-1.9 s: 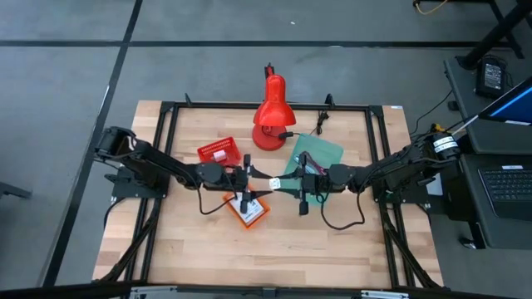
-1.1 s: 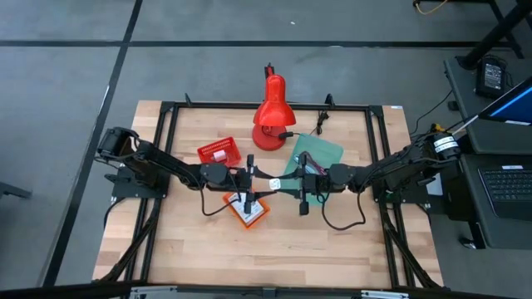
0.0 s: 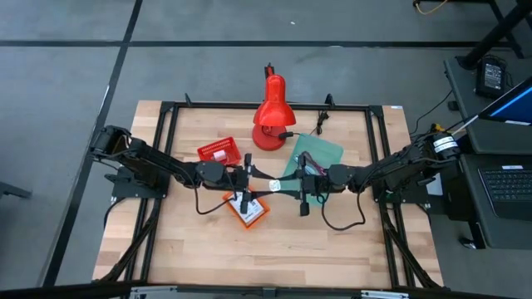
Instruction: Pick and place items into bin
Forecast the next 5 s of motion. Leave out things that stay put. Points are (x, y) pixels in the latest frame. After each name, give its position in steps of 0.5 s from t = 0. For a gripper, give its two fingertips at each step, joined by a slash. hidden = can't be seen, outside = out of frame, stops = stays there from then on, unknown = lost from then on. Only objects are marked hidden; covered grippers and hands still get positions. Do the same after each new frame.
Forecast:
small white and green charger: (274, 185) (274, 184) (274, 181) (275, 180) (275, 180) (270, 178) (255, 173) (244, 168) (231, 156) (222, 151) hidden
robot's left gripper: (275, 179)/(274, 191) (275, 179)/(274, 192) (275, 175)/(275, 188) (275, 174)/(275, 185) (275, 177)/(275, 185) (272, 175)/(271, 184) (255, 169)/(255, 177) (244, 167)/(245, 176) (230, 154)/(233, 160) (219, 149)/(223, 155) (219, 153)/(222, 159)
robot's right gripper: (275, 189)/(275, 181) (275, 188)/(275, 181) (275, 185)/(275, 177) (275, 184)/(275, 177) (275, 188)/(275, 176) (274, 185)/(275, 170) (275, 182)/(276, 172) (276, 181)/(276, 180) stops

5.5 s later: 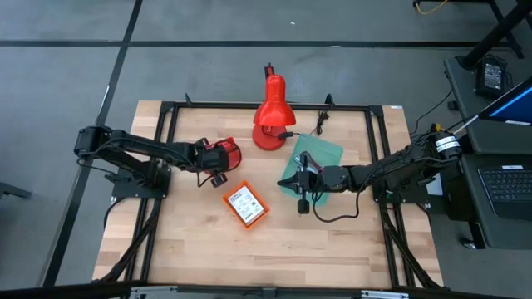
robot's left gripper: (218, 159)/(221, 165) (218, 158)/(222, 166) (221, 156)/(224, 163) (224, 157)/(224, 158) (221, 166)/(221, 166) (212, 165)/(212, 165) (210, 161)/(210, 161) stops
robot's right gripper: (277, 183)/(277, 183) (277, 183)/(277, 183) (277, 183)/(277, 183) (278, 183)/(278, 183) (277, 181)/(277, 181) (284, 174)/(284, 174) (299, 178)/(299, 178) (318, 178)/(318, 178) (332, 174)/(332, 174) (330, 179)/(330, 179) (330, 180)/(330, 180)

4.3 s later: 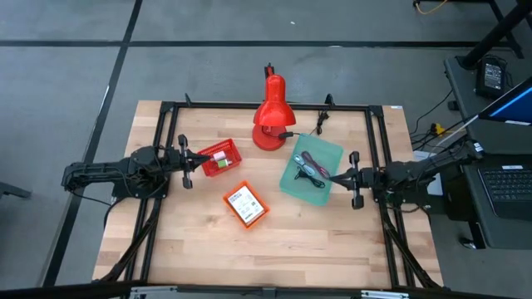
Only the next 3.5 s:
robot's right gripper: (330, 179)/(330, 179) (330, 179)/(330, 179) (335, 189)/(335, 189) (339, 193)/(339, 193) stops

